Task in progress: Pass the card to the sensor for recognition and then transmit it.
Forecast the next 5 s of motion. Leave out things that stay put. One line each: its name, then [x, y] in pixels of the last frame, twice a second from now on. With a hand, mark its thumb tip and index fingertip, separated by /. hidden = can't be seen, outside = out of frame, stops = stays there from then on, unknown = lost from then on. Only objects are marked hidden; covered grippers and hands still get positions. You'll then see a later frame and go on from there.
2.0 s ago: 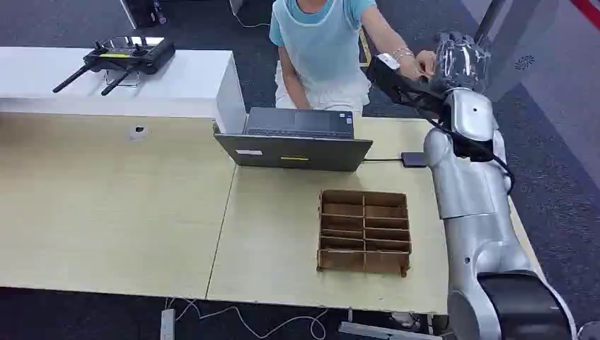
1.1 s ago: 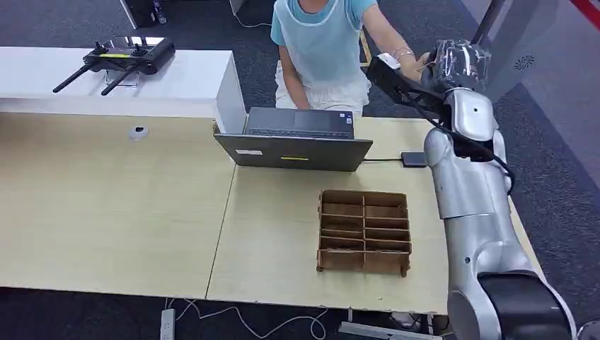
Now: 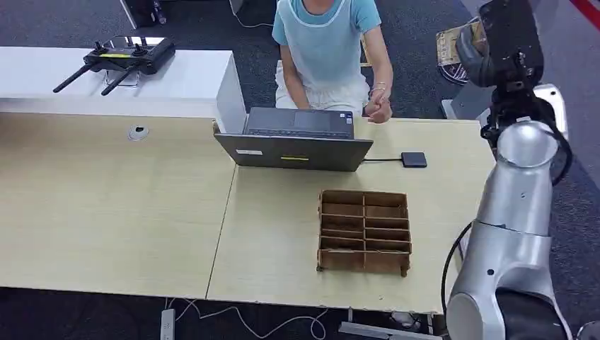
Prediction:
beige printed card: [462, 43] [482, 96] [538, 236] [539, 282] [532, 272] [527, 272] [522, 272] [518, 272] [518, 273] [514, 275] [511, 275]
five-fingered robot hand: [464, 31]/[474, 32] [487, 86]/[493, 81] [543, 228]/[547, 222] [543, 274]/[547, 269] [536, 267]/[543, 267] [531, 267]/[538, 267] [525, 268]/[533, 268] [521, 268]/[530, 268] [519, 268]/[529, 268] [515, 271]/[524, 269] [511, 271]/[520, 269]
human hand on the right: [378, 101]/[368, 112] [369, 131]/[369, 139] stops

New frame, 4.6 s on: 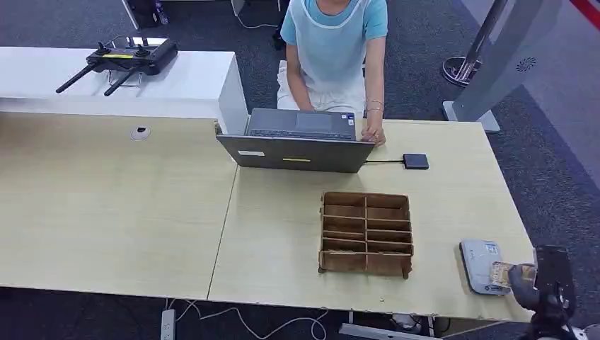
beige printed card: [514, 275] [510, 275] [506, 275] [503, 275] [501, 276] [507, 238] [513, 200] [501, 138] [437, 22] [408, 36] [392, 50]
five-fingered robot hand: [514, 271]/[523, 270] [510, 271]/[519, 269] [506, 271]/[515, 269] [502, 271]/[512, 269] [500, 272]/[510, 271] [504, 233]/[514, 232] [509, 194]/[518, 193] [497, 133]/[510, 125] [429, 23]/[438, 11] [403, 38]/[407, 25] [389, 53]/[391, 40]
human hand on the right: [367, 132]/[368, 141] [367, 132]/[368, 141] [367, 132]/[368, 141] [367, 132]/[368, 141] [367, 132]/[368, 141] [367, 132]/[368, 141] [367, 132]/[368, 141] [365, 132]/[366, 141] [365, 132]/[366, 141] [367, 122]/[363, 131] [383, 65]/[382, 75]

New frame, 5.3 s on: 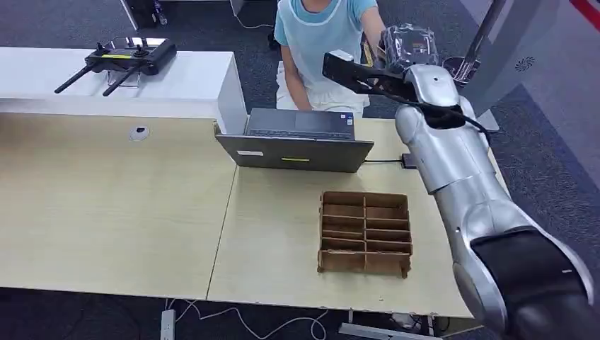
beige printed card: [389, 54] [385, 57] [384, 75] [389, 92] [379, 138] stops
five-fingered robot hand: [386, 58]/[388, 44] [380, 63]/[389, 21] [379, 59]/[397, 3] [374, 57]/[425, 1] [421, 200]/[482, 135] [421, 251]/[487, 199] [410, 264]/[451, 211] [389, 280]/[412, 224] [380, 287]/[396, 230] [384, 283]/[399, 228] [389, 278]/[406, 224]
human hand on the right: [386, 52]/[387, 62] [385, 56]/[386, 67] [387, 77]/[382, 91] [396, 97]/[382, 118] [380, 139]/[375, 148] stops

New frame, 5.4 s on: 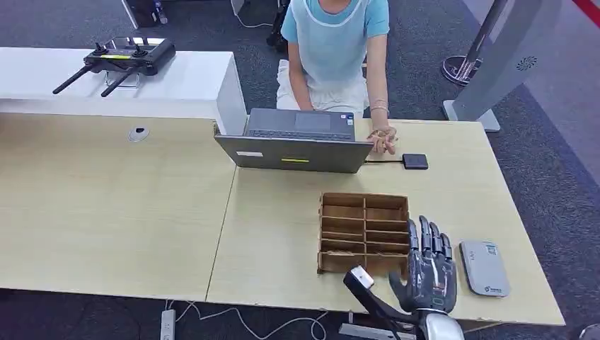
yellow printed card: [387, 244] [387, 244] [387, 244] [387, 244] [387, 245] [388, 245] [388, 245] [387, 244] [394, 240] [401, 232] [408, 193]
five-fingered robot hand: [393, 274]/[411, 221] [391, 274]/[408, 222] [392, 270]/[409, 224] [392, 267]/[406, 230] [393, 265]/[403, 237] [395, 262]/[403, 241] [397, 258]/[404, 243] [395, 256]/[398, 241] [402, 251]/[403, 236] [411, 243]/[408, 226] [422, 206]/[415, 187]

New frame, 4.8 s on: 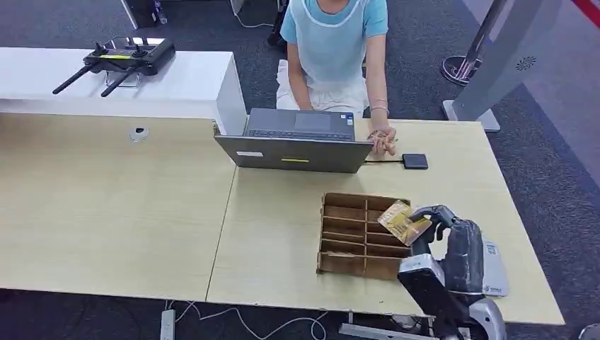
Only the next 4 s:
beige printed card: [382, 137] [382, 137] [382, 137] [382, 137] [387, 128] [392, 116] [398, 92] [394, 97] [391, 98]
yellow printed card: [404, 223] [413, 149] [430, 66] [429, 59] [425, 71] [421, 83] [420, 88] [412, 91] [402, 88]
five-fingered robot hand: [418, 236]/[412, 217] [428, 162]/[421, 142] [445, 74]/[444, 52] [441, 66]/[441, 47] [435, 78]/[435, 60] [429, 89]/[431, 73] [430, 94]/[436, 74] [427, 99]/[444, 66] [422, 99]/[448, 56]
human hand on the right: [382, 138]/[378, 149] [382, 138]/[378, 149] [382, 138]/[378, 149] [382, 138]/[378, 149] [393, 128]/[385, 137] [405, 115]/[394, 121] [414, 87]/[410, 98] [410, 89]/[405, 102] [402, 87]/[397, 101]

